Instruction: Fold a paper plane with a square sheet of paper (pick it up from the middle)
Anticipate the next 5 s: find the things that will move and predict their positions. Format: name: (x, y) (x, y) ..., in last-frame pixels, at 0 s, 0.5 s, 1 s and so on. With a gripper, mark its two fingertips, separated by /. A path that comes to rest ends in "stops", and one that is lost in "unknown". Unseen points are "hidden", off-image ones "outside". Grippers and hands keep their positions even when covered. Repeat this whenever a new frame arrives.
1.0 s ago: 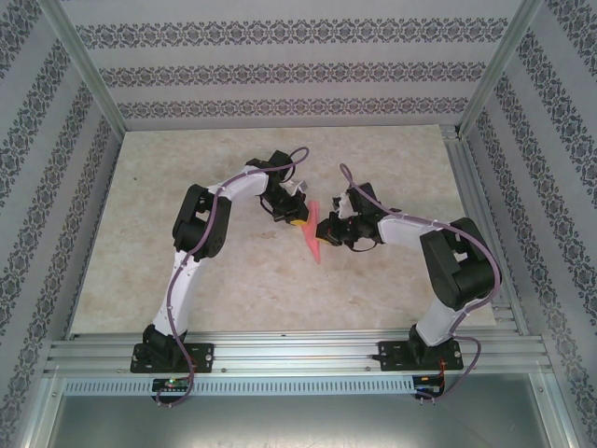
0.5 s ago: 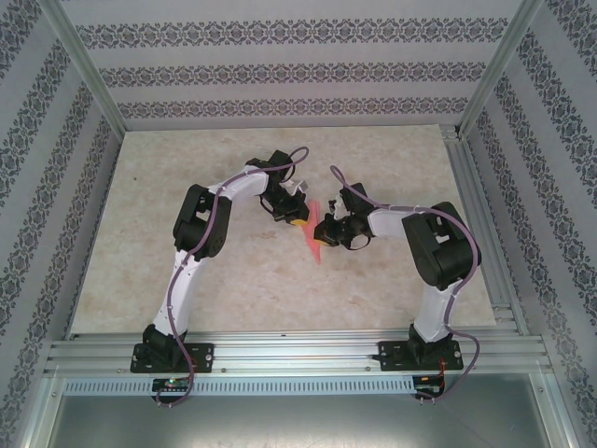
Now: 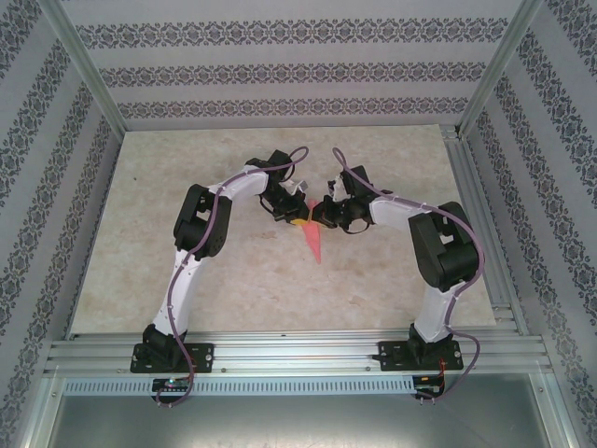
robot's right gripper: (311, 220)/(312, 221) (312, 224)/(312, 224) (313, 211)/(313, 211) (312, 210)/(313, 211) (313, 206)/(314, 206) (313, 202)/(314, 202) (315, 201)/(317, 201) (319, 232)/(319, 232) (313, 253)/(314, 253) (316, 254)/(316, 255) (317, 255)/(318, 256)

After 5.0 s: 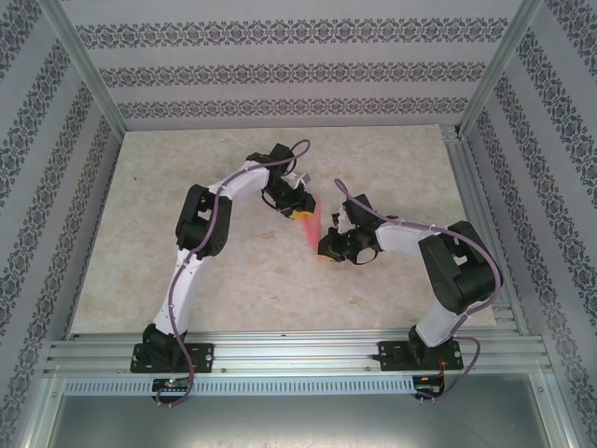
pink folded paper plane: (312, 224) (312, 224) (316, 226) (319, 227) (321, 227) (341, 212) (352, 206) stops
robot's left gripper: (305, 218)/(313, 215) (265, 196)/(284, 188) (225, 218)/(242, 204) (227, 216)/(243, 202) (228, 215)/(245, 201) (230, 215)/(246, 201) (247, 219)/(265, 206) (246, 217)/(265, 205) (247, 216)/(265, 204) (239, 203)/(259, 192) (181, 194)/(216, 191)
robot's right gripper: (317, 255)/(318, 256) (304, 231)/(312, 232) (296, 235)/(311, 232) (309, 233)/(324, 231) (317, 235)/(326, 234) (331, 228)/(331, 228) (349, 220)/(351, 220) (348, 221)/(353, 221) (346, 221)/(351, 220) (347, 195)/(366, 193) (400, 199)/(434, 204)

